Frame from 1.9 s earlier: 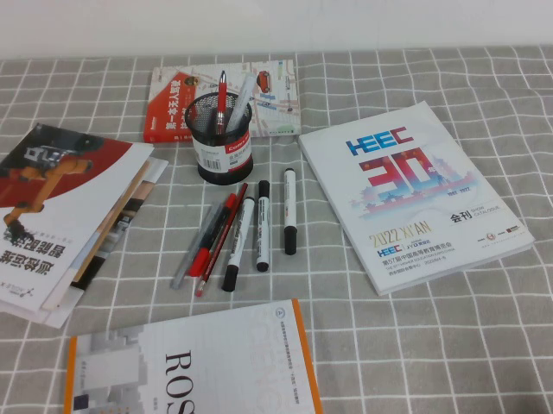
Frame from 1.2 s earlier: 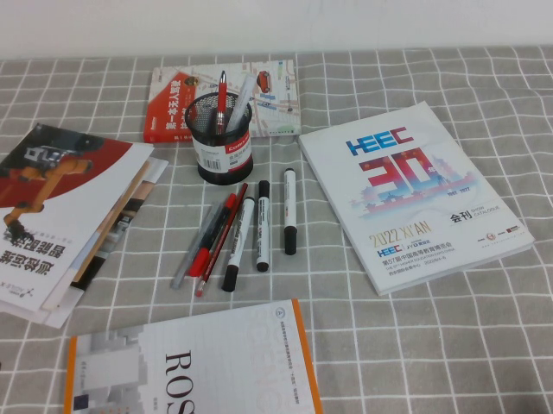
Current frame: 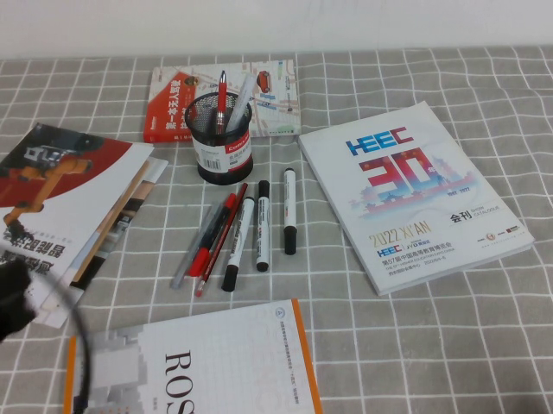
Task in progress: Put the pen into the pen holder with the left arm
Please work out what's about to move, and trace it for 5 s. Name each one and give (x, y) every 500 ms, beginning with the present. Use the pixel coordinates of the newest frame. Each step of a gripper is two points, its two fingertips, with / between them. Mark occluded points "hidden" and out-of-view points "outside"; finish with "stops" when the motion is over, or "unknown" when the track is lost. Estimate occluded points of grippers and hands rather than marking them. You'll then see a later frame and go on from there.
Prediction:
gray translucent pen: (195, 245) (195, 245) (195, 245) (195, 245) (199, 246) (200, 246) (198, 247) (192, 244) (187, 232) (191, 190) (206, 53)
robot's left gripper: (7, 272)/(7, 272) (113, 233)/(113, 233) (179, 209)/(179, 209) (182, 214)/(197, 220) (181, 222)/(199, 230) (183, 211)/(202, 219) (193, 221)/(210, 231) (193, 226)/(210, 236) (198, 231)/(201, 233) (204, 182)/(208, 183) (202, 57)/(206, 59)

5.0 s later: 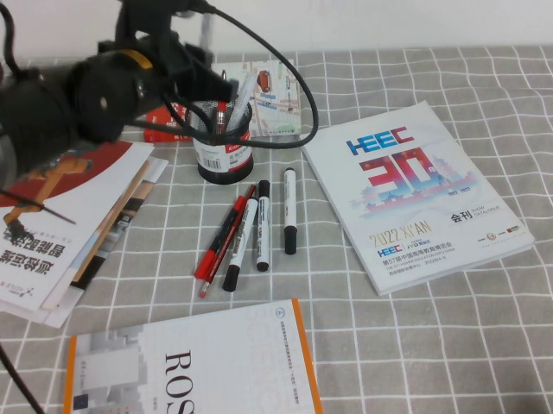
gray translucent pen: (206, 53) (200, 45) (194, 45) (204, 72) (214, 108) (217, 115) stops
robot's left gripper: (202, 57)/(206, 59) (199, 30)/(204, 31) (190, 23)/(194, 24) (202, 61)/(206, 62) (207, 84)/(216, 86) (193, 68)/(211, 72) (170, 11)/(170, 11) (72, 149)/(72, 149) (42, 297)/(42, 297) (51, 318)/(51, 318) (15, 316)/(15, 316)

